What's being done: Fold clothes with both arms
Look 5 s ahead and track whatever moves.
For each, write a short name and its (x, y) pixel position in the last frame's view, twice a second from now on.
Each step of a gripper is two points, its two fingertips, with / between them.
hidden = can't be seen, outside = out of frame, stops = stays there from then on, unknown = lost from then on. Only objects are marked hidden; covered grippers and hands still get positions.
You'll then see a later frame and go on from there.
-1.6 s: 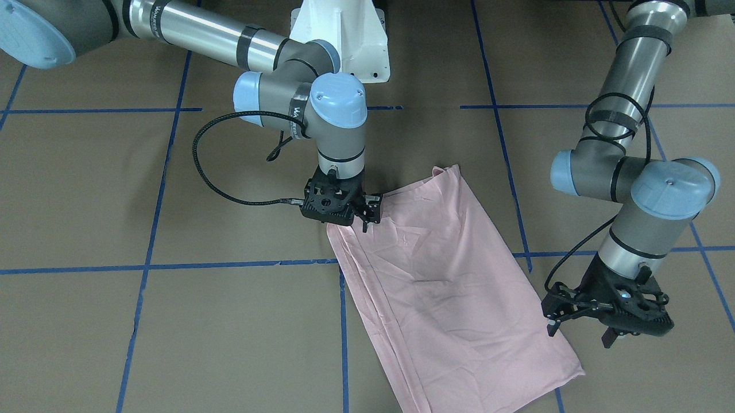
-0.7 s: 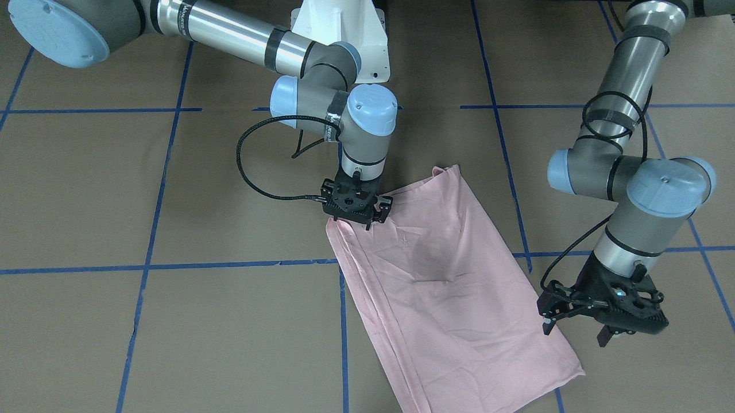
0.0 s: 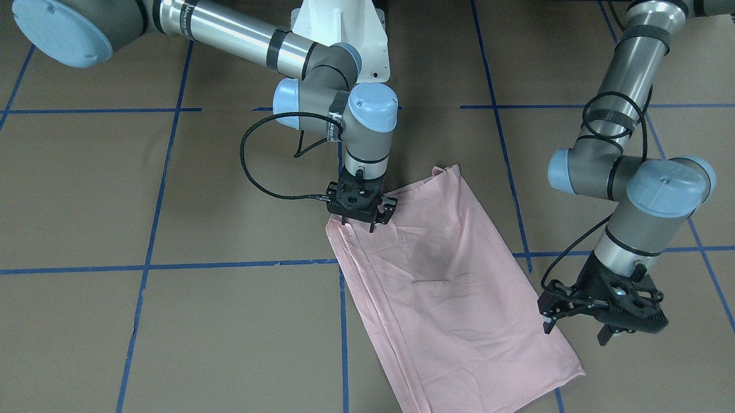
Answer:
pink cloth: (449, 302) (449, 301) (450, 301) (450, 301) (414, 280) (384, 257) (369, 231) (359, 215) stops
robot's left gripper: (598, 342)/(547, 331) (598, 342)/(547, 331) (598, 342)/(547, 331) (598, 342)/(547, 331) (594, 342)/(543, 330) (588, 338)/(538, 326) (569, 319)/(520, 307) (496, 215)/(455, 207) (456, 138)/(422, 134) (426, 114)/(403, 115) (417, 105)/(398, 105)
robot's right gripper: (372, 229)/(346, 223) (371, 229)/(347, 222) (363, 227)/(355, 225) (364, 225)/(362, 224) (335, 212)/(334, 212) (303, 169)/(302, 168) (307, 128)/(305, 128) (311, 122)/(310, 122) stops

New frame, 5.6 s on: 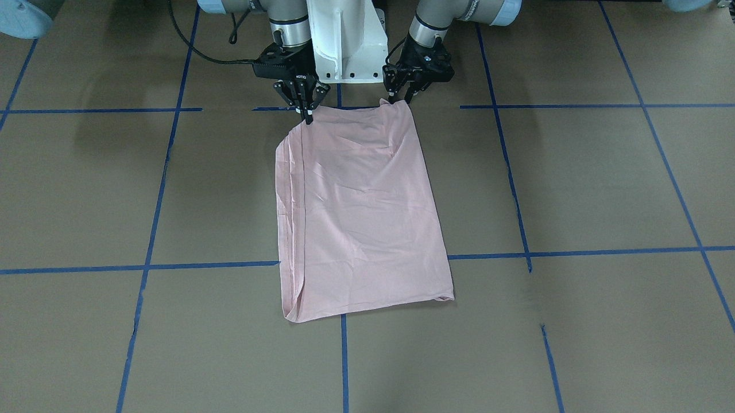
pink cloth: (359, 215) (359, 215) (359, 212) (347, 175) (337, 146) (338, 163) (339, 179) (339, 190) stops
robot's left gripper: (405, 103)/(390, 103) (404, 105)/(391, 105) (399, 107)/(399, 107) (396, 82)/(396, 82) (388, 28)/(387, 28) (397, 73)/(396, 73) (401, 130)/(400, 130) (424, 213)/(411, 213) (472, 243)/(426, 239) (485, 225)/(437, 216) (584, 201)/(530, 185)
robot's right gripper: (310, 123)/(308, 123) (310, 123)/(308, 123) (308, 123)/(307, 123) (303, 97)/(301, 97) (288, 62)/(287, 62) (296, 89)/(295, 89) (298, 140)/(296, 140) (302, 222)/(289, 219) (286, 274)/(244, 270) (262, 273)/(213, 271) (125, 244)/(62, 251)

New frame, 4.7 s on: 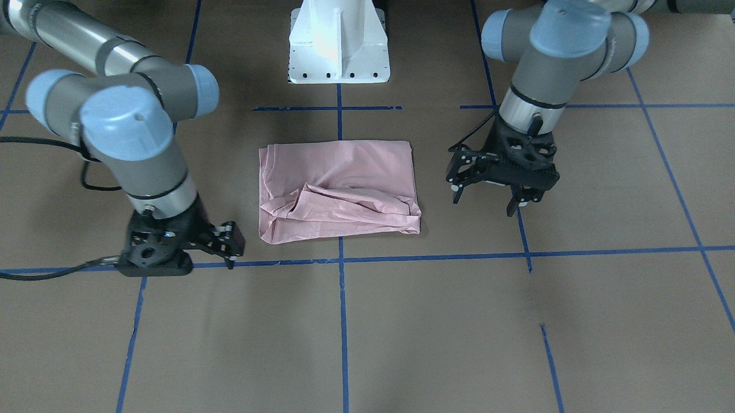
robot's left gripper: (507, 214)/(458, 202) (646, 199)/(586, 182) outside outside outside stops
robot's right gripper: (228, 265)/(176, 266) (55, 236)/outside outside outside outside outside stops

